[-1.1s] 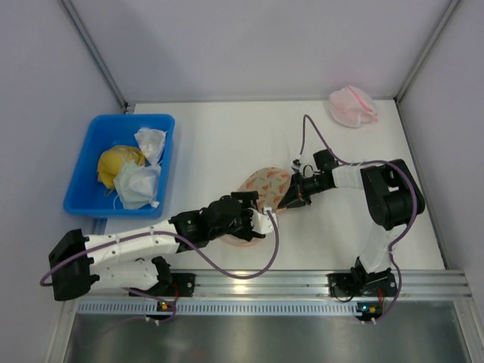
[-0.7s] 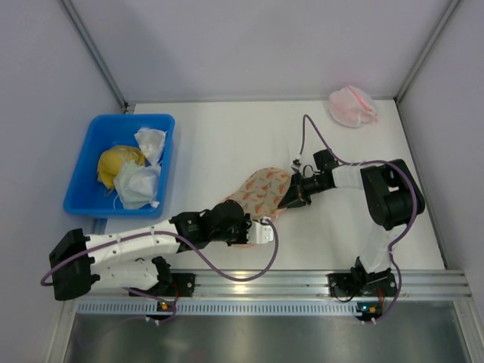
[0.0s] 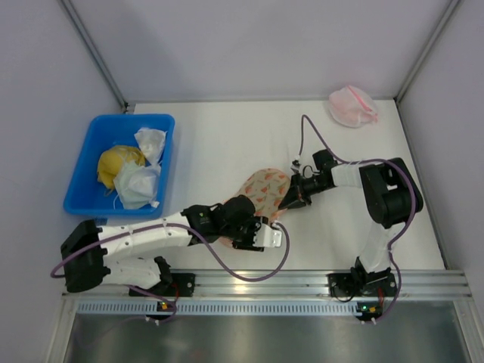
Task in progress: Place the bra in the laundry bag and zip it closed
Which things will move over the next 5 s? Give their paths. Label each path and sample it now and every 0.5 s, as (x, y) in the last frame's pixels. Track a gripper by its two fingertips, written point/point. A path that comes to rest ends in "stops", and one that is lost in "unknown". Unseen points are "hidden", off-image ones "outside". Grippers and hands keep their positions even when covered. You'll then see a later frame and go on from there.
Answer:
beige laundry bag with orange print: (251, 205) (250, 203) (250, 203) (250, 203) (250, 203) (250, 204) (253, 203) (258, 202) (259, 199) (260, 199) (257, 196)
robot's left gripper: (259, 232)/(257, 245) (278, 227)/(270, 238) (283, 229)/(274, 235) (281, 220)/(273, 225) (281, 217)/(278, 219) (277, 224)/(277, 224) (268, 240)/(268, 240) (267, 249)/(267, 249) (280, 235)/(280, 235) (288, 230)/(288, 230) (276, 242)/(276, 242)
robot's right gripper: (279, 209)/(279, 209) (278, 207)/(278, 207) (277, 208)/(277, 208) (278, 208)/(278, 208) (277, 209)/(277, 209) (278, 210)/(278, 210) (282, 202)/(282, 202) (282, 192)/(284, 193) (290, 198)/(299, 204) (283, 219)/(284, 220) (283, 209)/(283, 209)

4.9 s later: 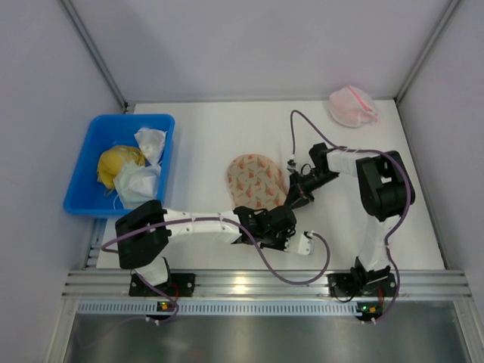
beige laundry bag with orange print: (258, 196) (250, 197) (245, 188) (247, 186) (243, 187) (241, 195) (239, 199) (238, 198) (251, 184) (276, 163) (281, 157)
robot's left gripper: (278, 240)/(278, 240) (274, 246)/(274, 246) (282, 219)/(282, 219) (291, 212)/(291, 212) (283, 222)/(283, 222) (276, 232)/(276, 232) (280, 233)/(280, 233) (276, 234)/(276, 234) (267, 218)/(269, 238) (253, 162)/(267, 185) (223, 147)/(244, 156)
robot's right gripper: (283, 210)/(283, 210) (280, 203)/(284, 205) (291, 195)/(301, 198) (286, 205)/(288, 207) (286, 200)/(286, 200) (287, 200)/(288, 201) (290, 201)/(301, 206) (284, 208)/(284, 208) (292, 197)/(292, 197) (310, 179)/(310, 179) (297, 186)/(311, 193)

